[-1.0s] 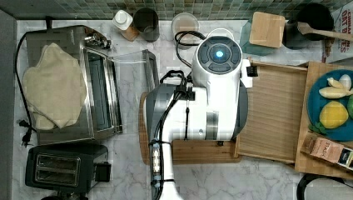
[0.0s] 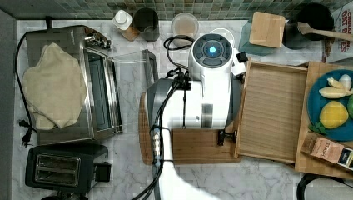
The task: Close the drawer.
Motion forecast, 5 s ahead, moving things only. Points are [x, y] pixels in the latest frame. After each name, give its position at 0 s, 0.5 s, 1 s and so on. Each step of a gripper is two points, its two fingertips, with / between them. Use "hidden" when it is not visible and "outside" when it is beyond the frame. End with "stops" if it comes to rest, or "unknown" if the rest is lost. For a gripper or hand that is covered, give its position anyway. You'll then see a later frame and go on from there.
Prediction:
wooden drawer with black handle: [270, 112] [270, 112] [270, 112] [270, 112] [272, 112] [280, 113] [300, 114] [324, 117] [329, 117] stops
gripper: [208, 90]/[204, 88] [207, 86]/[202, 85] [207, 92]/[203, 90] [215, 87]/[211, 87] [229, 92]/[224, 91] [236, 93]/[231, 93] [256, 96]/[251, 96] [288, 100]/[283, 100] stops

